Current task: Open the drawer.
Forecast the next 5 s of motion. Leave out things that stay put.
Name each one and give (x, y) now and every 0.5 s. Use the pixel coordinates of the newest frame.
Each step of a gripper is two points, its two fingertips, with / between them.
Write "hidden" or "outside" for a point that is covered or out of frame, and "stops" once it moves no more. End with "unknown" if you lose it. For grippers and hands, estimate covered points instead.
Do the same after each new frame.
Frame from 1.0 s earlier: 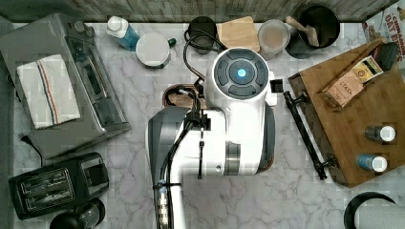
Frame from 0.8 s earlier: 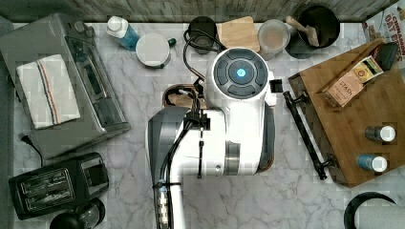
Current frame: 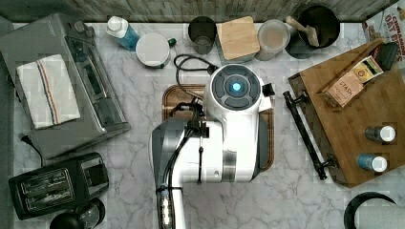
gripper: (236, 125)/(207, 111) (245, 137)/(213, 132) (261, 133)/(229, 136) (282, 140)/(253, 148) (307, 138)/(279, 150) (311, 137)/(286, 153) (313, 140)/(288, 154) (327, 137)/(301, 150) (327, 134)/(301, 147) (319, 133)/(293, 143) (320, 134)/(295, 144)

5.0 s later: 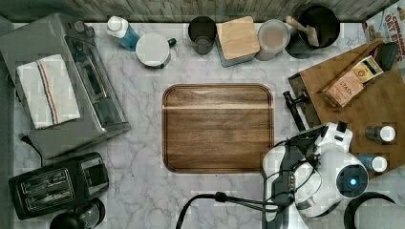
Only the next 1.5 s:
gripper: (320, 134)/(295, 144) (316, 135)/(291, 144) (313, 137)/(289, 146) (312, 137)/(288, 146)

